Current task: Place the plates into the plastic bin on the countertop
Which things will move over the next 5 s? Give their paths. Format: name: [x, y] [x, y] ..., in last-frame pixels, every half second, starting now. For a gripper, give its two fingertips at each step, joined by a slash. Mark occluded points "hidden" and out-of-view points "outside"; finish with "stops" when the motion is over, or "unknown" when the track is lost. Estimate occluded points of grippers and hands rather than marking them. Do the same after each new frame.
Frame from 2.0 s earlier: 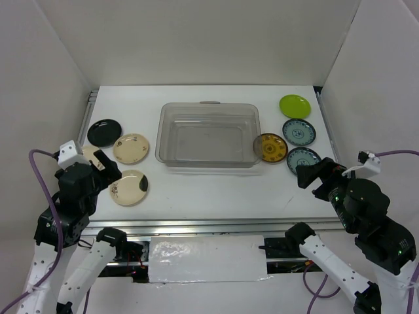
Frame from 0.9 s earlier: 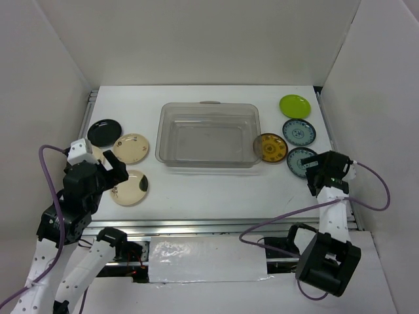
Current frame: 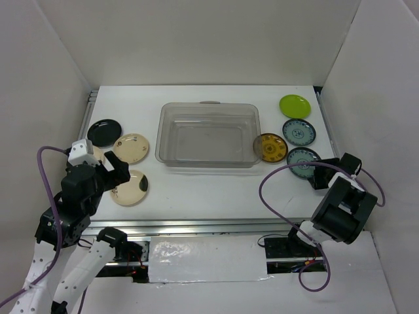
blue patterned plate: [304, 162] [304, 160] [313, 149] [242, 118] [214, 132] [213, 139] stops
yellow patterned plate: [270, 148] [270, 147] [270, 147] [270, 147] [270, 147] [270, 147] [270, 147] [270, 147] [274, 148] [267, 120] [217, 137]
robot's right gripper: [309, 164]/[310, 178] [308, 175]/[308, 175] [316, 166]/[316, 166] [253, 123]/[253, 123] [229, 139]/[229, 139] [233, 124]/[248, 136] [283, 148]/[292, 165] [282, 151]/[285, 158] [283, 155]/[283, 155] [281, 128]/[281, 128] [232, 140]/[232, 140]

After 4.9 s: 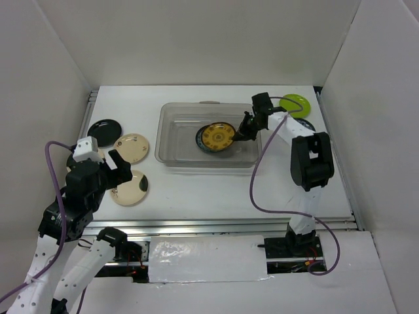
blue patterned plate: [299, 132] [299, 132] [299, 132] [299, 132] [295, 131] [261, 97] [223, 115] [214, 136] stops
robot's right gripper: [234, 139]/[234, 139] [222, 131]/[238, 141] [298, 136]/[306, 155] [300, 136]/[303, 154] [299, 142]/[299, 142] [286, 111]/[286, 111] [226, 131]/[226, 131] [224, 122]/[240, 131] [287, 119]/[292, 136] [294, 108]/[294, 123] [295, 113]/[295, 116]

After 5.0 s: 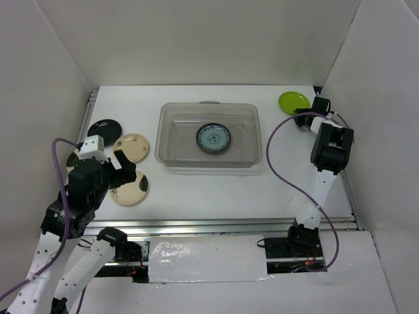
lime green plate: [294, 103] [293, 101] [231, 110] [214, 125] [213, 136] stops
cream plate with dark patch: [129, 188] [129, 188] [129, 188] [129, 188] [129, 188] [129, 188] [130, 184] [127, 184] [133, 146] [202, 130] [214, 133]
robot's left gripper: [110, 169]/[134, 164] [110, 169]/[134, 164] [107, 170]/[131, 163] [105, 170]/[128, 161] [118, 183]/[136, 167] [125, 213]/[131, 192] [130, 205]/[131, 196] [125, 205]/[125, 204] [118, 160]/[118, 159] [190, 127]/[190, 127] [187, 126]/[205, 120]
robot's right gripper: [295, 112]/[295, 116] [293, 113]/[293, 113] [242, 111]/[242, 111] [228, 132]/[228, 132] [218, 115]/[235, 123] [217, 175]/[228, 173] [221, 189]/[228, 184] [225, 189]/[233, 183] [231, 179]/[243, 175] [241, 168]/[254, 170] [245, 168]/[259, 170]

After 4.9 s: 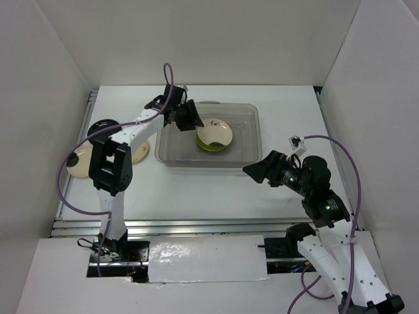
cream floral plate: [131, 148] [131, 148] [131, 148] [131, 148] [128, 146] [146, 122] [197, 100] [214, 130] [212, 133] stops
robot's left gripper: [194, 128]/[203, 125] [131, 142]/[147, 125] [113, 178]/[119, 159] [118, 169]/[121, 157] [121, 162]/[121, 160] [112, 132]/[112, 132] [194, 112]/[194, 112] [195, 131]/[201, 128] [163, 115]/[182, 104] [105, 140]/[113, 121] [120, 165]/[124, 146]
robot's right gripper: [244, 168]/[258, 170] [244, 170]/[256, 171] [238, 180]/[247, 177] [237, 182]/[245, 178] [237, 182]/[246, 178] [239, 180]/[248, 176] [241, 172]/[253, 170] [242, 173]/[253, 171] [241, 174]/[252, 172] [235, 181]/[243, 179] [230, 182]/[237, 179]

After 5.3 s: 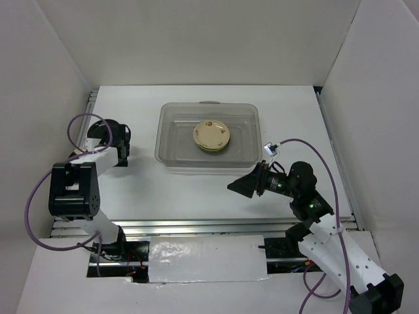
black plate: [104, 133] [104, 133] [103, 130] [109, 124] [115, 118] [117, 115] [126, 114] [187, 86] [211, 130] stops
robot's left gripper: [123, 158]/[124, 139] [116, 150]/[114, 131] [113, 142]/[112, 128] [112, 137]/[112, 137] [111, 135]/[109, 125] [111, 128]/[111, 127] [110, 129]/[110, 129] [175, 92]/[175, 92] [193, 130]/[196, 128] [142, 132]/[157, 117] [86, 194]/[85, 172]
robot's right gripper: [228, 185]/[234, 181] [227, 189]/[232, 183] [228, 191]/[233, 184] [228, 192]/[233, 185] [228, 192]/[234, 184] [228, 191]/[234, 184] [228, 190]/[236, 183] [237, 170]/[250, 167] [245, 169]/[259, 168] [242, 170]/[255, 167] [235, 183]/[244, 177]

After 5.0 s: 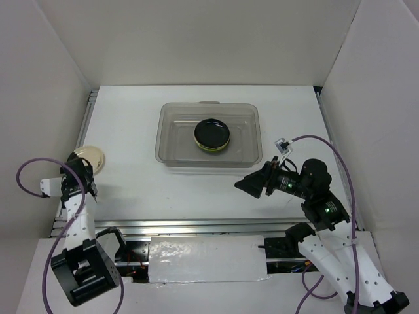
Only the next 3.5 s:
cream plate with dark patch: [85, 162] [85, 161] [86, 159] [98, 144] [173, 87] [211, 132] stops
robot's left gripper: [86, 194]/[85, 172] [84, 191]/[82, 171] [80, 176]/[79, 169] [86, 153]/[86, 153] [172, 95]/[172, 95] [193, 128]/[196, 128] [168, 122]/[190, 118] [77, 173]/[102, 159]
robot's right gripper: [235, 183]/[244, 177] [236, 188]/[243, 180] [234, 187]/[243, 179] [236, 184]/[245, 176] [250, 166]/[266, 164] [253, 166]/[269, 166] [265, 156]/[285, 158] [310, 158]/[336, 166]

